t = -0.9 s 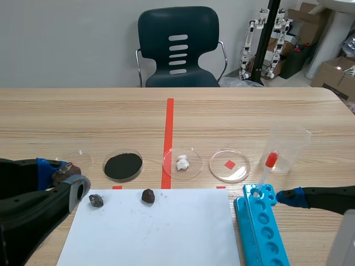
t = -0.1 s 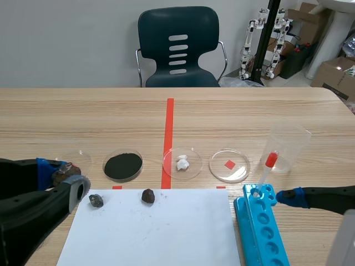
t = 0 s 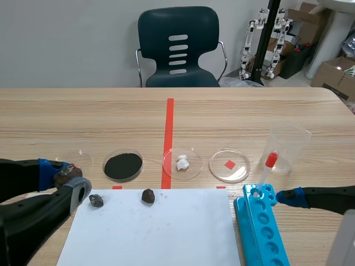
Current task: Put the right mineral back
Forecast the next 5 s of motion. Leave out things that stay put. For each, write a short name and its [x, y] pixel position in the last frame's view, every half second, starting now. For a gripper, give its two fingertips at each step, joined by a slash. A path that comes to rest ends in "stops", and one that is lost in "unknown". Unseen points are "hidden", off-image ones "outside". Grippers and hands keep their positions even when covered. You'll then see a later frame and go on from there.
brown mineral rock: [68, 176] [119, 193] [155, 206] [171, 201] hidden hidden hidden hidden hidden hidden hidden
robot's left gripper: [62, 168]/[72, 176] [112, 182]/[120, 190] [147, 196]/[154, 203] [169, 190]/[176, 196] [184, 196]/[191, 200] [195, 191]/[202, 194] [192, 192]/[199, 195] [199, 189]/[206, 193] [194, 195]/[201, 199] [181, 189]/[216, 206] [166, 171]/[208, 190]

